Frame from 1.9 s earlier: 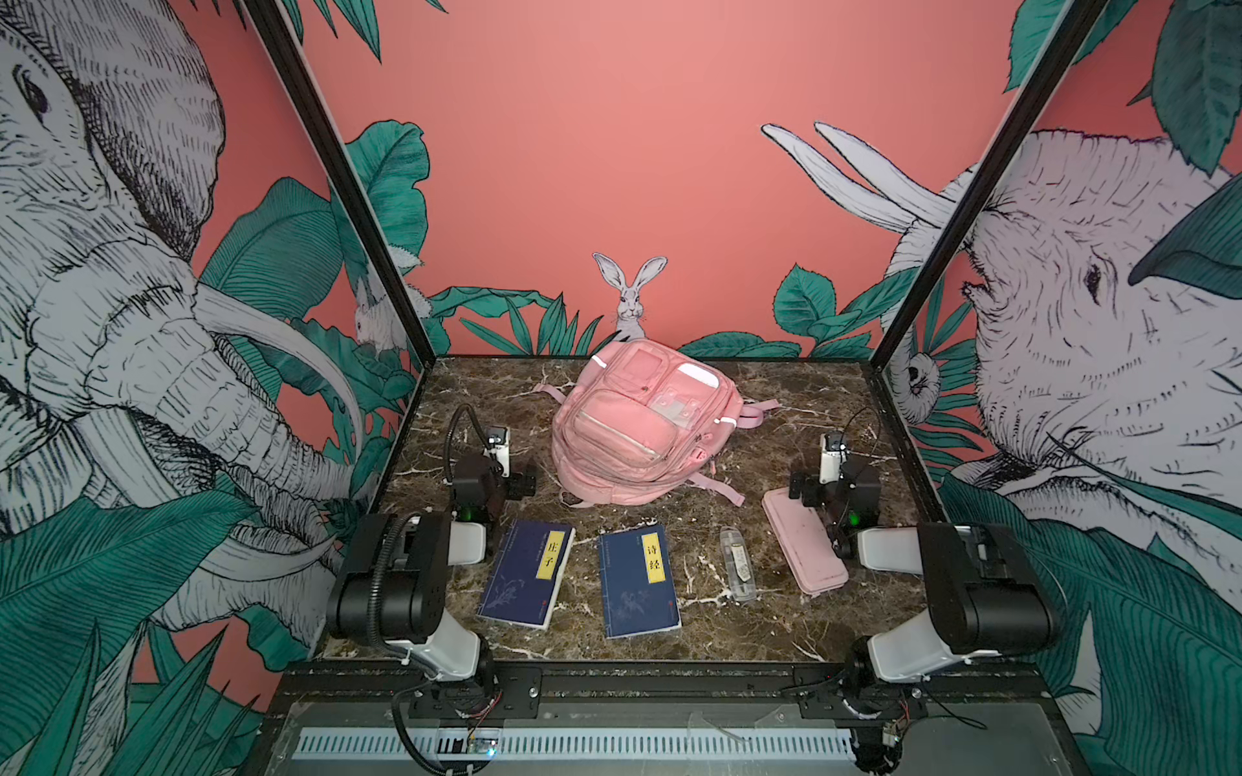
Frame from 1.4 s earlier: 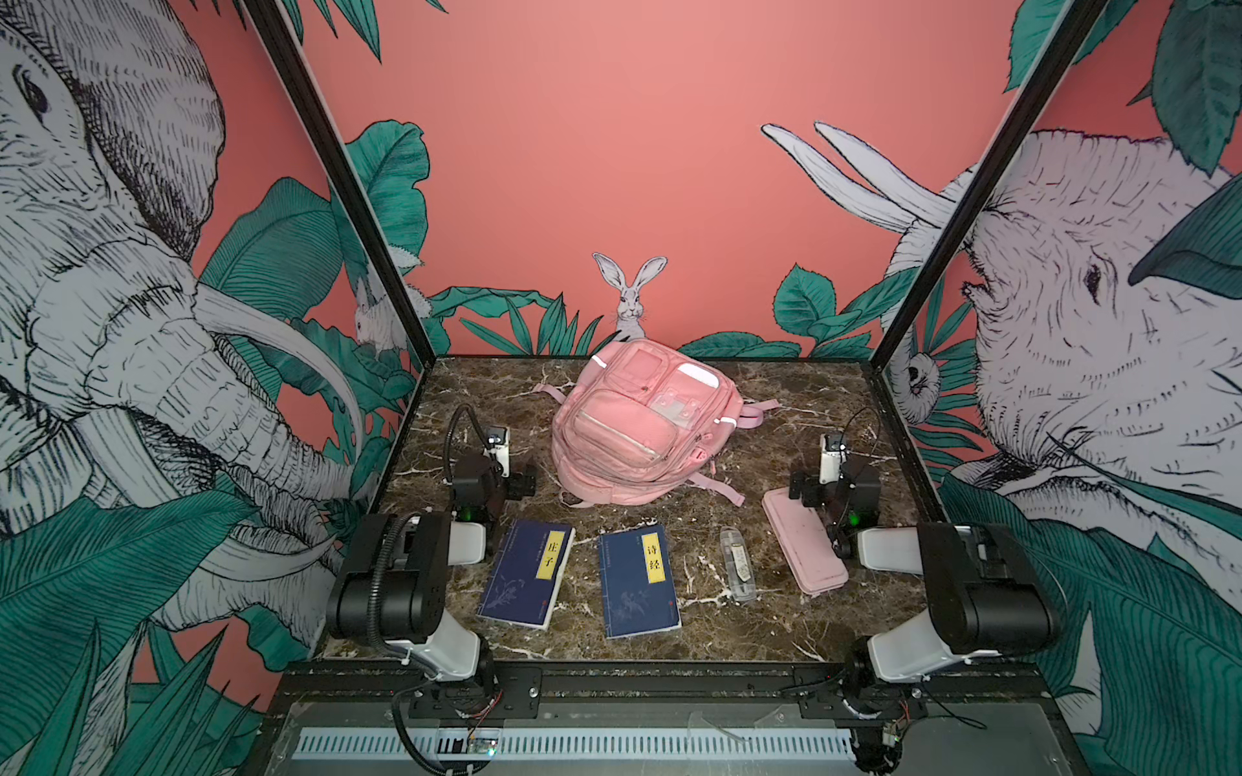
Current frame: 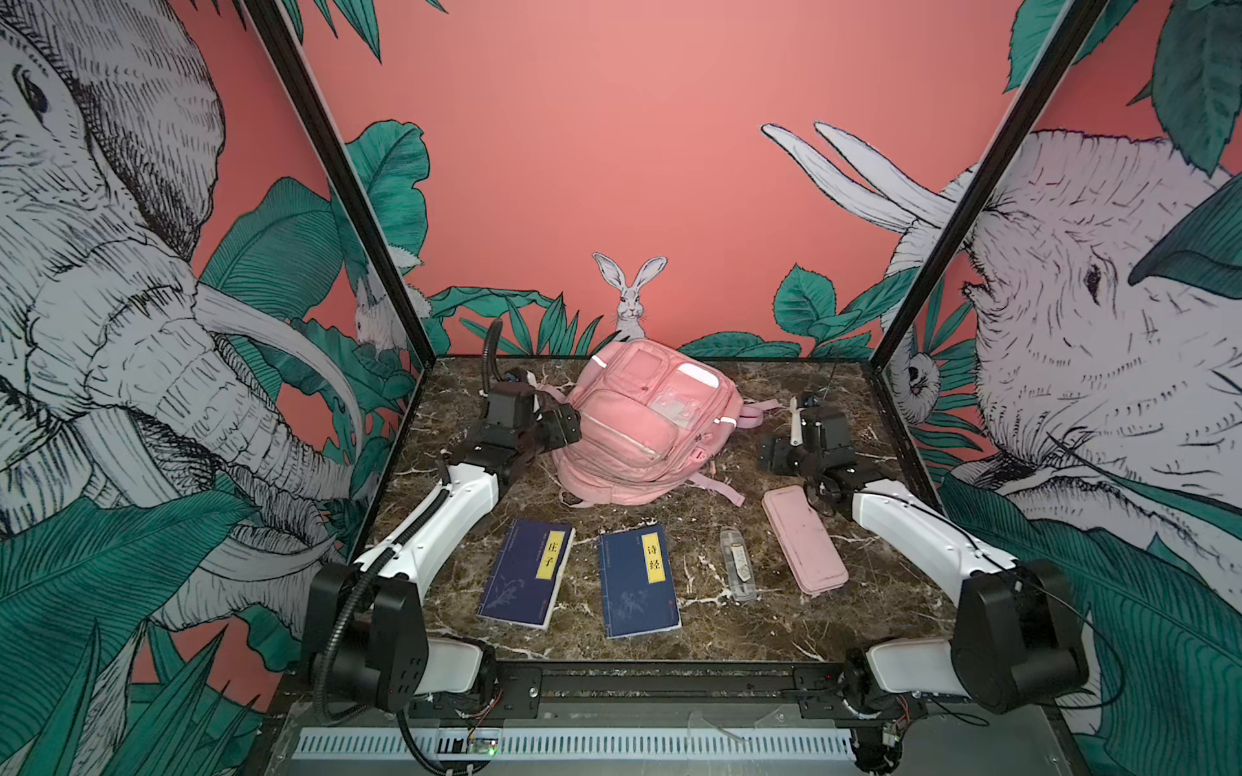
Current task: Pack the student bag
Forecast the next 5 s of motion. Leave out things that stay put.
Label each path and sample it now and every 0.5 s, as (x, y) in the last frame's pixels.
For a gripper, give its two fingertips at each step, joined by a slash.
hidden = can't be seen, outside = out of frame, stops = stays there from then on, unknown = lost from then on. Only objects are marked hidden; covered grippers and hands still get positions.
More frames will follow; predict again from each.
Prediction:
robot's left gripper: (544, 428)/(581, 416) (612, 453)/(636, 435) (629, 466)/(648, 444) (637, 470)/(652, 450) (642, 460)/(644, 458) (642, 448)/(643, 448) (641, 448)/(642, 448) (638, 446)/(638, 446) stops
robot's right gripper: (756, 444)/(801, 447) (709, 472)/(738, 468) (710, 472)/(736, 467) (715, 475)/(738, 469) (719, 477)/(737, 472) (711, 470)/(730, 465) (704, 467)/(719, 462) (711, 471)/(714, 470) (706, 472)/(719, 468) (699, 467)/(711, 463) (699, 463)/(704, 461)

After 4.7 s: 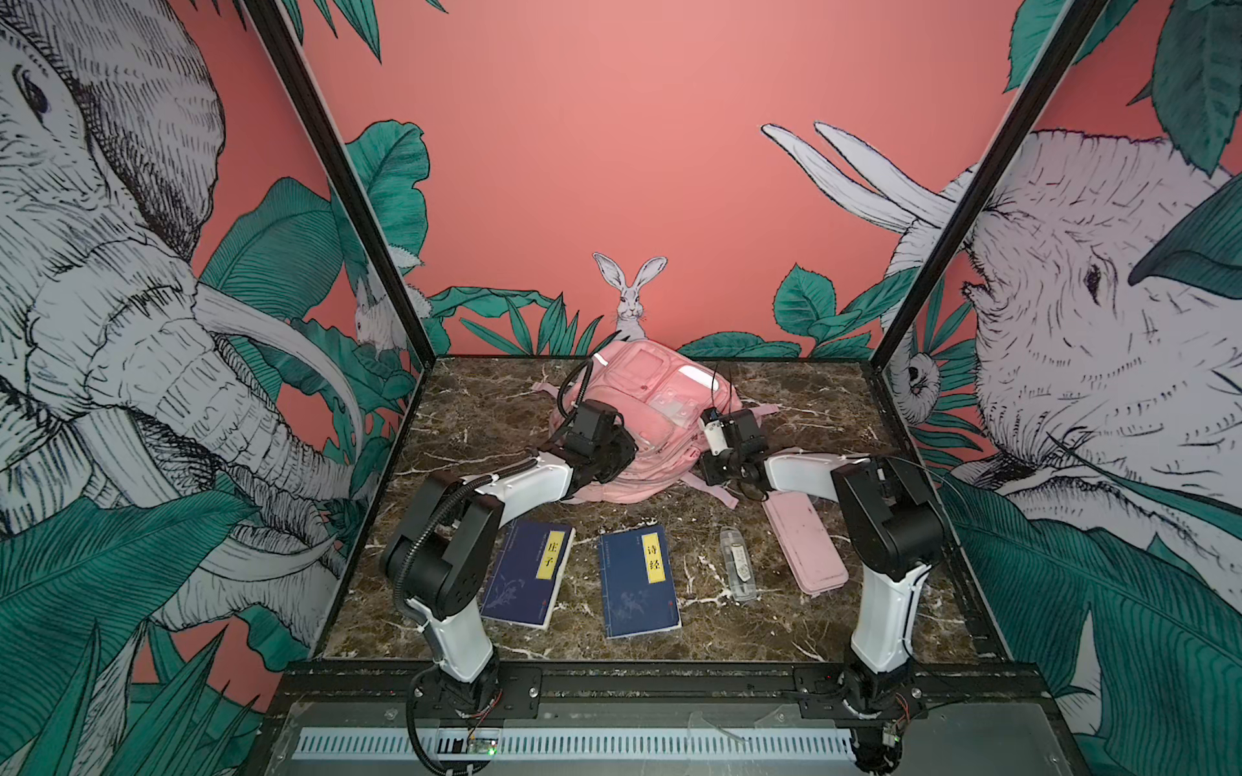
pink backpack: (642, 421) (642, 421) (647, 419) (651, 417) (655, 418) (661, 420) stops
robot's left gripper: (634, 447)/(634, 446) (630, 448)/(631, 448) (633, 442)/(633, 442) (634, 438)/(635, 437) (617, 443)/(634, 426) (602, 400)/(625, 394) (593, 420)/(610, 422) (597, 416)/(611, 416) (606, 423)/(616, 422) stops
robot's right gripper: (697, 464)/(708, 461) (701, 465)/(703, 464) (701, 470)/(702, 469) (656, 489)/(657, 488) (643, 491)/(644, 490) (682, 488)/(683, 487) (694, 497)/(695, 497) (694, 498)/(696, 498) (695, 499)/(696, 499) (697, 502)/(698, 502) (654, 509)/(656, 509)

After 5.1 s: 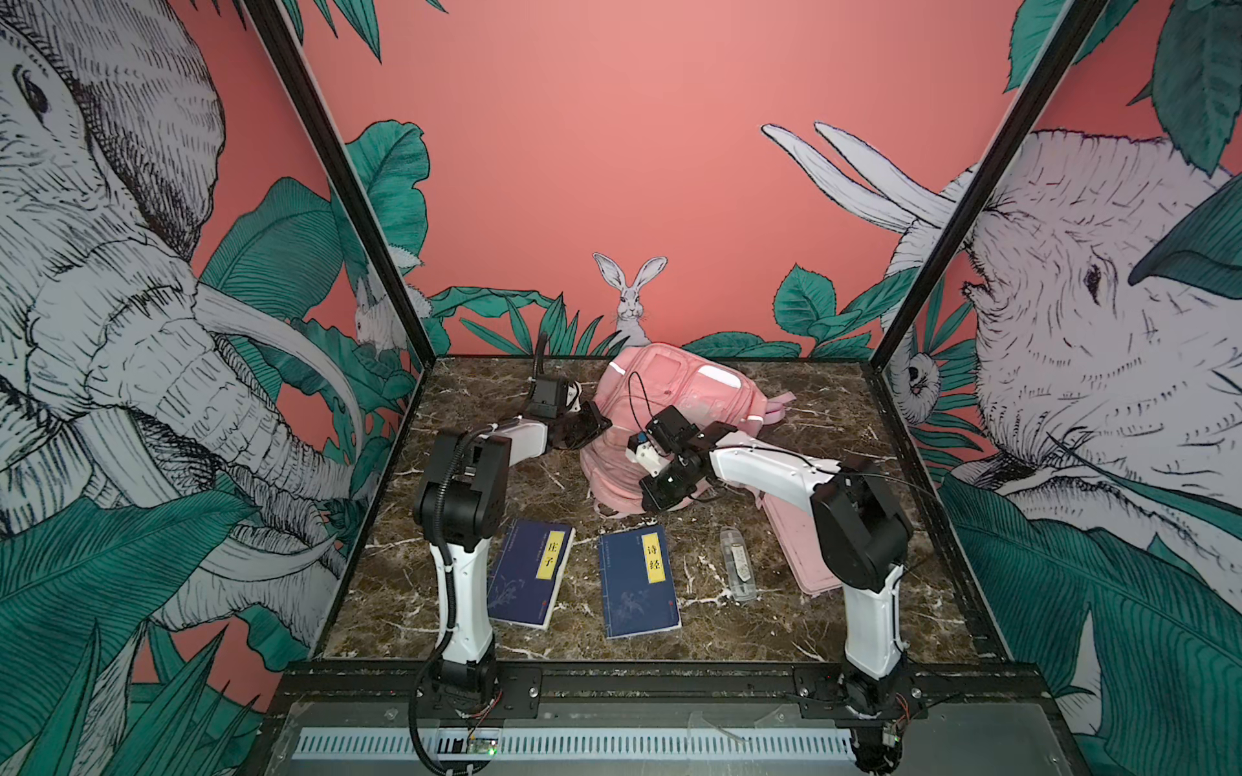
pink backpack: (668, 425) (646, 425) (621, 421) (623, 421) (624, 421) (639, 424) (645, 425) (649, 426) stops
robot's left gripper: (608, 421)/(609, 420) (588, 418)/(590, 417) (573, 424)/(574, 423) (570, 419)/(571, 417) (571, 420)/(572, 418) (579, 414)/(595, 403) (604, 424)/(615, 419) (612, 425)/(612, 425) stops
robot's right gripper: (642, 508)/(643, 508) (629, 509)/(630, 508) (646, 502)/(647, 502) (615, 501)/(617, 501) (601, 502)/(602, 502) (661, 497)/(662, 497) (673, 498)/(675, 498) (671, 495)/(672, 495) (632, 507)/(633, 507) (597, 507)/(601, 507) (642, 490)/(666, 489)

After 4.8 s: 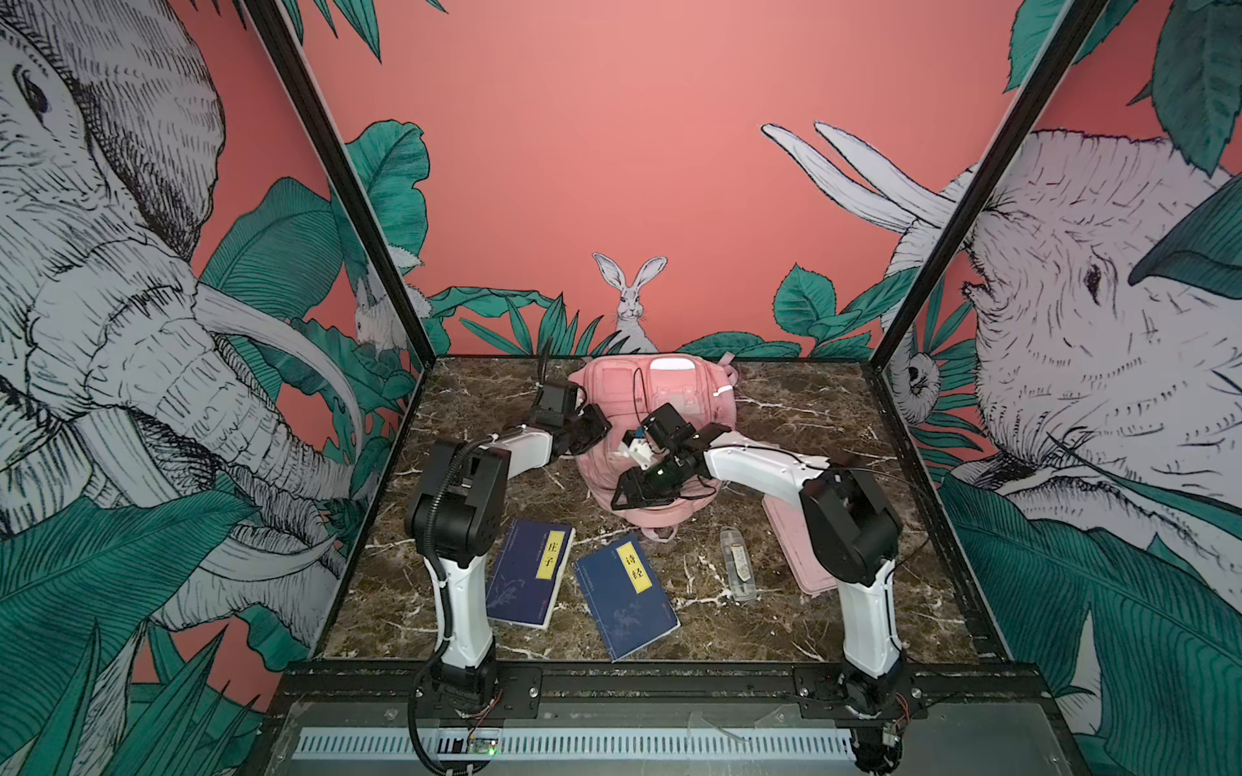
robot's left gripper: (608, 423)/(609, 423) (605, 438)/(605, 438) (619, 442)/(619, 441) (620, 439)/(620, 438) (619, 439)/(620, 438) (615, 437)/(616, 436) (614, 436)/(615, 435) (613, 434)/(613, 434) (612, 434)/(612, 433) (612, 432)/(614, 430) (613, 410)/(631, 402)
robot's right gripper: (614, 506)/(635, 504) (679, 460)/(703, 462) (691, 466)/(715, 461) (698, 488)/(712, 481) (692, 491)/(707, 481) (695, 489)/(700, 485) (700, 483)/(702, 481) (700, 495)/(701, 494) (669, 511)/(670, 510) (643, 511)/(644, 511) (692, 508)/(694, 507)

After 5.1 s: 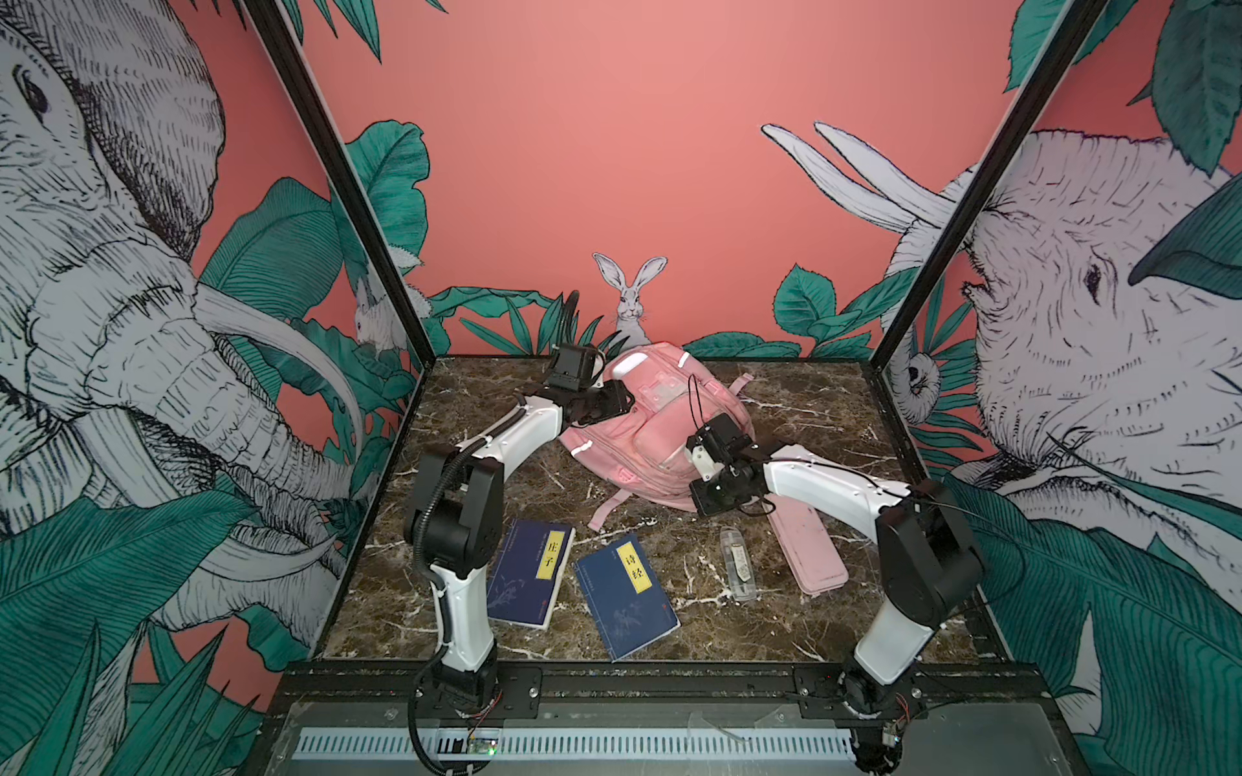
robot's left gripper: (617, 405)/(636, 399) (650, 413)/(665, 415) (654, 423)/(667, 425) (663, 427)/(663, 427) (636, 424)/(637, 424) (634, 412)/(634, 412) (637, 411)/(638, 411) (642, 409)/(642, 409) (643, 410)/(643, 410) (636, 412)/(646, 406) (617, 413)/(643, 404)
robot's right gripper: (699, 508)/(700, 507) (708, 510)/(710, 509) (705, 510)/(706, 509) (704, 510)/(705, 510) (694, 511)/(695, 510) (659, 507)/(660, 506) (628, 497)/(630, 497) (608, 496)/(610, 496) (632, 497)/(646, 497) (685, 493)/(704, 494) (695, 507)/(720, 510)

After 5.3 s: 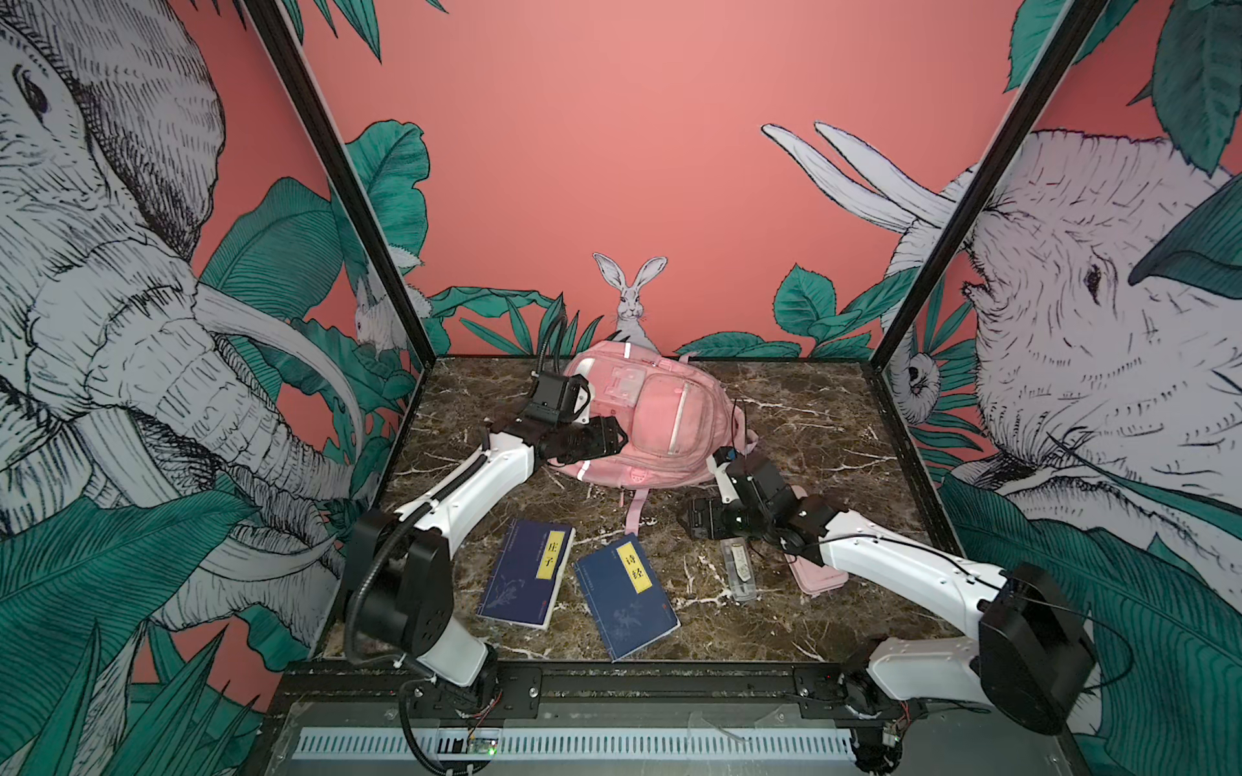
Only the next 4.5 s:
blue book with yellow label: (627, 596) (627, 596) (627, 596) (627, 596) (641, 589) (650, 584) (650, 583) (651, 582) stops
robot's left gripper: (600, 446)/(628, 440) (578, 505)/(610, 500) (577, 563)/(610, 555) (574, 603)/(603, 593) (607, 578)/(633, 570) (620, 559)/(646, 555) (613, 575)/(639, 576) (622, 577)/(645, 578) (624, 578)/(647, 579) (635, 567)/(652, 569)
robot's right gripper: (679, 515)/(720, 512) (683, 517)/(726, 513) (657, 538)/(699, 527) (645, 564)/(684, 550) (646, 564)/(685, 551) (664, 569)/(702, 560) (672, 585)/(702, 581) (676, 591)/(687, 589) stops

